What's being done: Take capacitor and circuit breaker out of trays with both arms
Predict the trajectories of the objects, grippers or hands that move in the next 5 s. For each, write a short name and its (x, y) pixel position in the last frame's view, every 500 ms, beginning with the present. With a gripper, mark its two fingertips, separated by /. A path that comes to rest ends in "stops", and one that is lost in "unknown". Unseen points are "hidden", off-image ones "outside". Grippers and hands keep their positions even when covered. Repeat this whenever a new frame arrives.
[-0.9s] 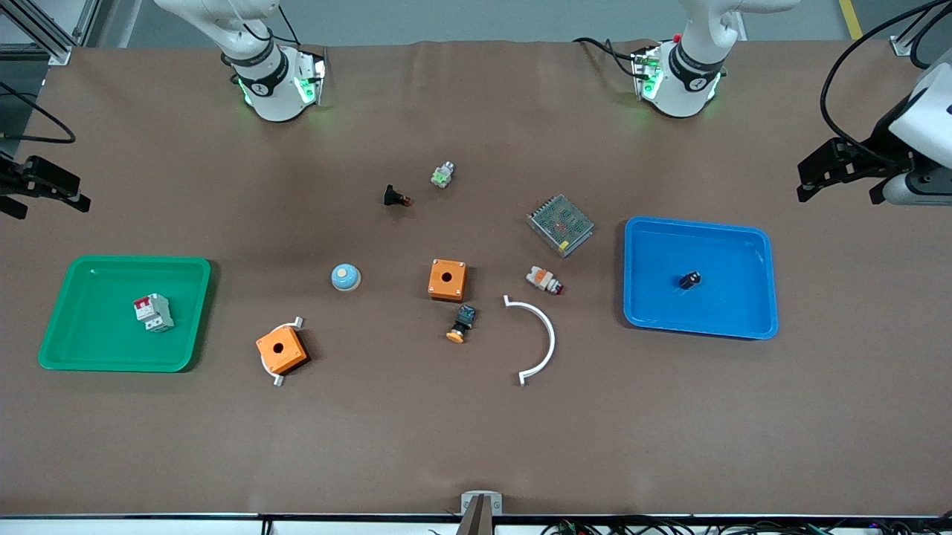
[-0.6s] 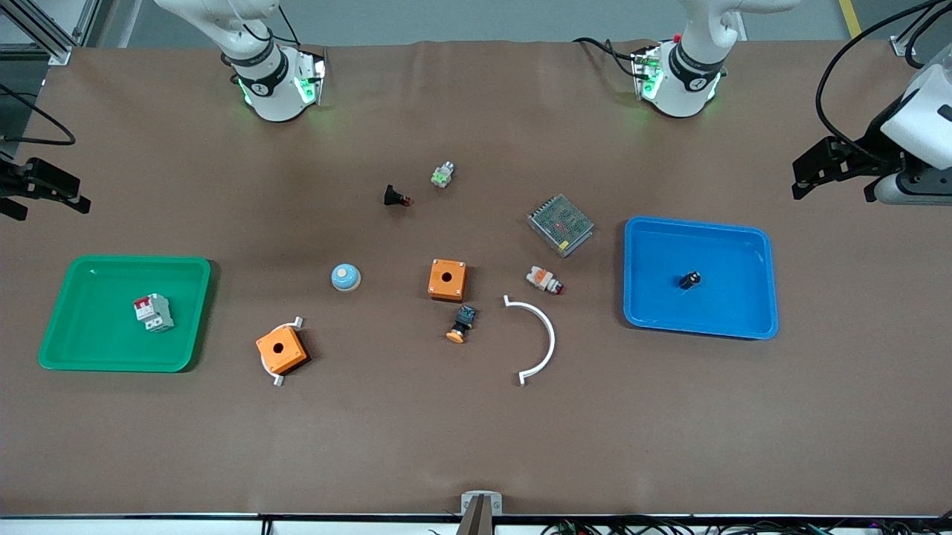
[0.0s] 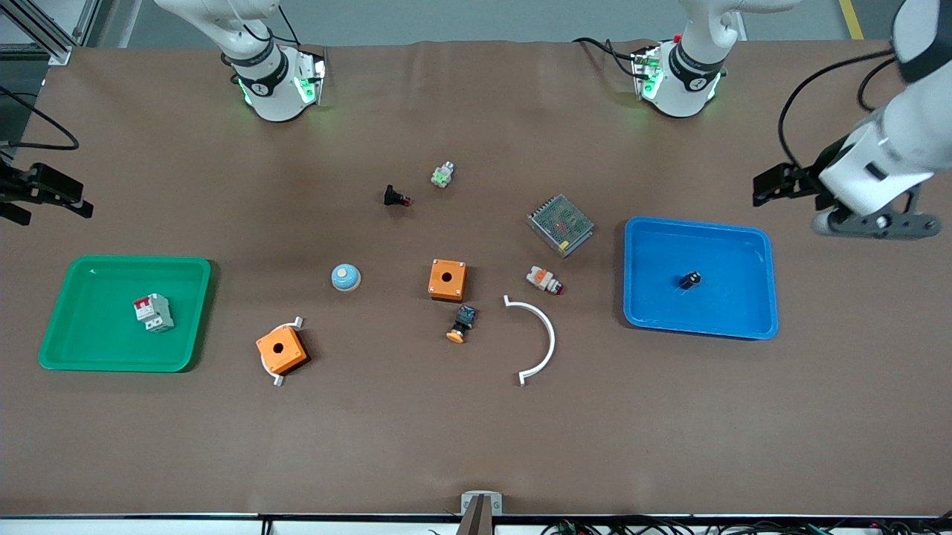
white and red circuit breaker: (153, 312) (153, 312) (153, 312) (153, 312) (156, 313) (181, 314) (238, 313) (298, 314) (358, 316) (379, 317) (379, 317)
small black capacitor: (689, 279) (689, 279) (689, 279) (689, 279) (689, 279) (677, 289) (657, 305) hidden hidden hidden hidden
robot's left gripper: (756, 202)/(813, 205) (709, 250)/(756, 256) (686, 272)/(727, 277) (676, 279)/(714, 284) (682, 278)/(700, 280) (681, 293)/(695, 294) (629, 317)/(644, 316) (544, 320)/(559, 317) (500, 331)/(513, 327) (495, 328)/(508, 324) (492, 337)/(522, 330)
robot's right gripper: (32, 220)/(90, 213) (88, 279)/(135, 271) (96, 312)/(136, 299) (128, 314)/(163, 299) (143, 315)/(162, 306) (152, 318)/(169, 311) (268, 304)/(287, 302) (347, 306)/(365, 306) (368, 313)/(385, 315) (363, 313)/(393, 316) (308, 309)/(352, 317)

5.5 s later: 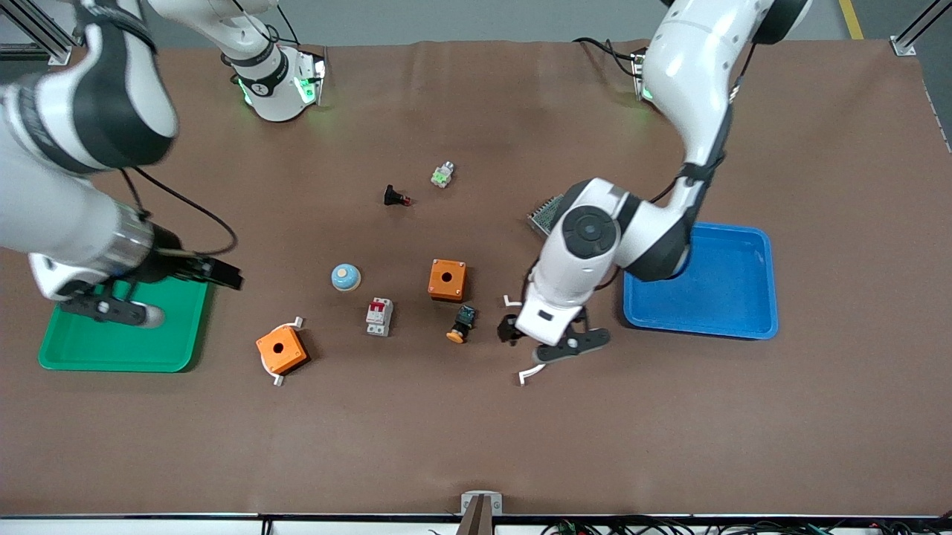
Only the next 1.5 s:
robot's left gripper: (511, 342)/(553, 330) (619, 328)/(667, 321) (719, 283)/(774, 287) (760, 206)/(821, 212)
robot's right gripper: (191, 275)/(239, 284) (67, 226)/(123, 226) (36, 206)/(95, 200) (37, 199)/(95, 192)

